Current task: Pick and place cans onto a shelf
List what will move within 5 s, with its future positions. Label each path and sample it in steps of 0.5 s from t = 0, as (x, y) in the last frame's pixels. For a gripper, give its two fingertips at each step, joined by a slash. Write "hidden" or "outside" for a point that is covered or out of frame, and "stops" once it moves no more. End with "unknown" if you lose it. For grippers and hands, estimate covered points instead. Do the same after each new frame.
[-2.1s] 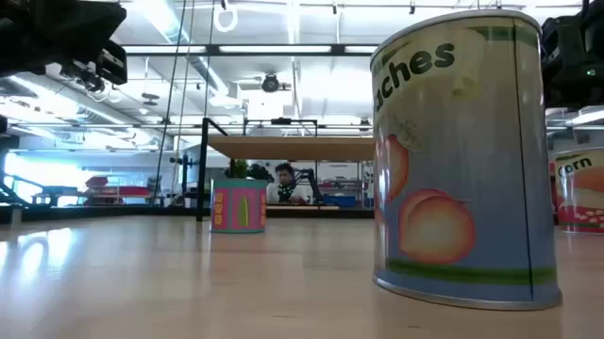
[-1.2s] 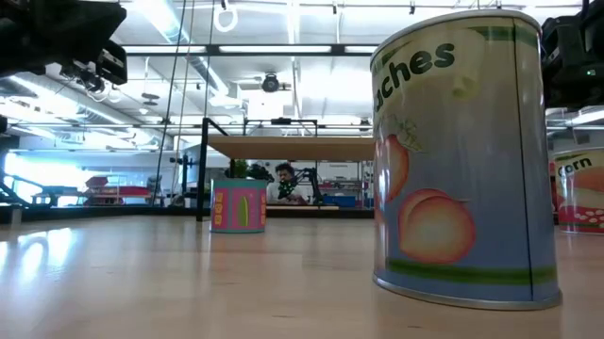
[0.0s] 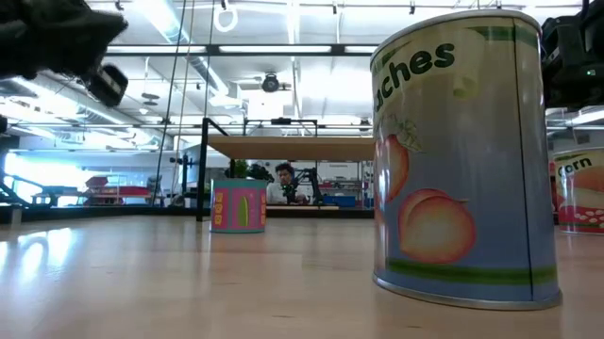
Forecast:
pink and teal can: (238, 206) (238, 206) (238, 206) (238, 206) (238, 206) (244, 183) (267, 88) (254, 91) (250, 121) (250, 133) (256, 134)
robot's left gripper: (127, 35)/(124, 31) (186, 84)/(186, 84) (231, 92)/(229, 74) (231, 156)/(210, 151) (246, 199)/(228, 201) (243, 205)/(235, 207) (276, 74)/(279, 59) (242, 104)/(252, 103) (246, 128)/(258, 127) (248, 134)/(261, 132) (252, 132)/(266, 129)

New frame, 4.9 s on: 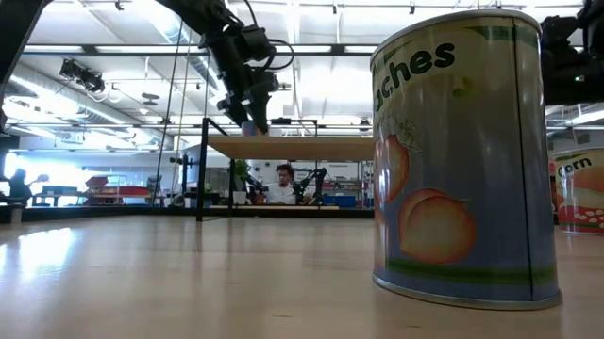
green patterned can: hidden hidden hidden hidden hidden hidden hidden hidden (5, 197) (23, 182) (222, 21)
robot's left gripper: (250, 133)/(265, 131) (259, 88)/(272, 78) (211, 4)/outside (56, 14)/outside outside outside outside outside outside (26, 167)/outside (221, 27)/(225, 32)
robot's right gripper: (456, 88)/(456, 90) (456, 87)/(456, 89) (456, 79)/(456, 86) (459, 7)/(452, 22) outside outside outside outside outside outside outside

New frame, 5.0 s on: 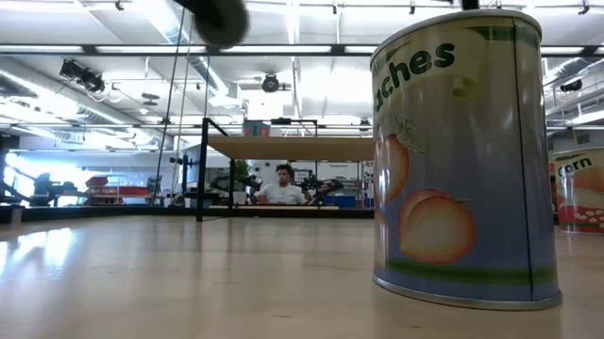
green patterned can: (222, 21) (250, 86) (252, 97) (253, 108) (248, 118) (247, 118) (248, 118) (249, 119) (247, 119) stops
robot's left gripper: (221, 27)/(225, 32) (242, 75)/(249, 92) (254, 77)/(254, 103) (250, 95)/(251, 120) (245, 109)/(245, 133) (245, 113)/(245, 135) (247, 107)/(248, 131) (243, 112)/(243, 134) (241, 114)/(240, 135) (234, 113)/(232, 133) (236, 117)/(234, 136)
robot's right gripper: outside outside (397, 2)/(403, 7) (398, 5)/(404, 10) (398, 5)/(404, 10) (400, 0)/(406, 6) outside/(410, 0) outside/(416, 15) outside/(418, 20) stops

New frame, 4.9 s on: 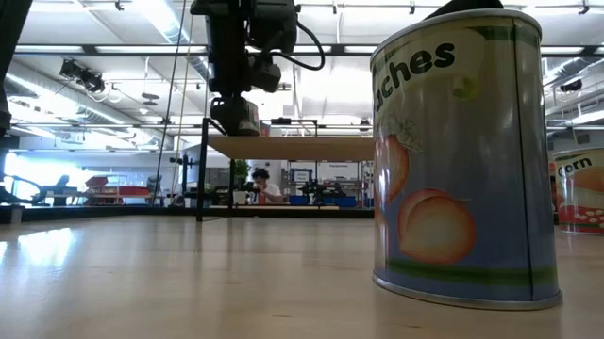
robot's left gripper: (235, 118)/(233, 136) (234, 110)/(232, 127) (235, 108)/(231, 125) (238, 86)/(246, 83) (236, 106)/(240, 104) (247, 108)/(248, 108) (258, 75)/(258, 75) (222, 107)/(222, 107) (222, 112)/(223, 113) (269, 79)/(269, 78) (261, 112)/(261, 112)
robot's right gripper: outside/(418, 21) outside/(419, 23) outside/(421, 26) outside/(420, 26) (403, 6)/(417, 34) (400, 12)/(415, 39) (400, 11)/(413, 39) (398, 10)/(409, 40) (394, 9)/(406, 38) stops

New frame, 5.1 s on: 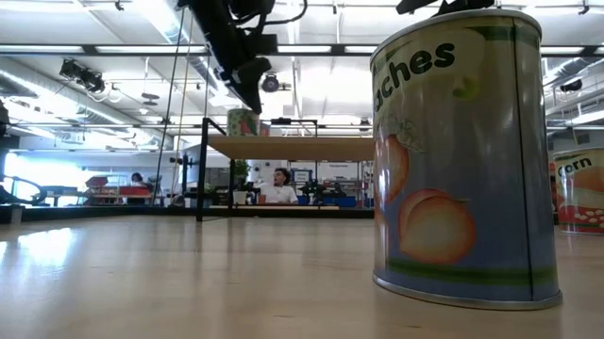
robot's left gripper: (259, 112)/(259, 112) (250, 86)/(251, 86) (241, 106)/(242, 106) (244, 115)/(244, 115) (246, 115)/(246, 115) (250, 93)/(250, 93) outside outside outside outside outside
robot's right gripper: (395, 5)/(405, 34) (395, 7)/(404, 34) (391, 10)/(401, 35) (390, 8)/(401, 34) (389, 5)/(400, 33) (387, 0)/(397, 24) outside outside outside outside outside

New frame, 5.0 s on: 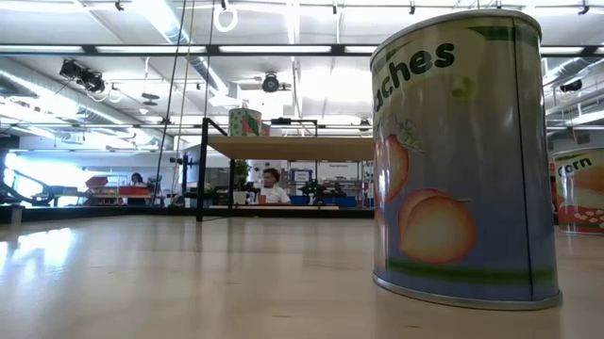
sliced carrots can: hidden hidden hidden hidden (379, 191) (356, 198) (333, 207) (327, 207) (325, 202) stops
robot's right gripper: outside outside outside (542, 142)/(518, 154) (384, 168)/(398, 175) (363, 193)/(366, 192) (330, 180)/(325, 183) (305, 143)/(297, 152) (322, 173)/(313, 178) (322, 177)/(317, 181) (326, 165)/(318, 166)

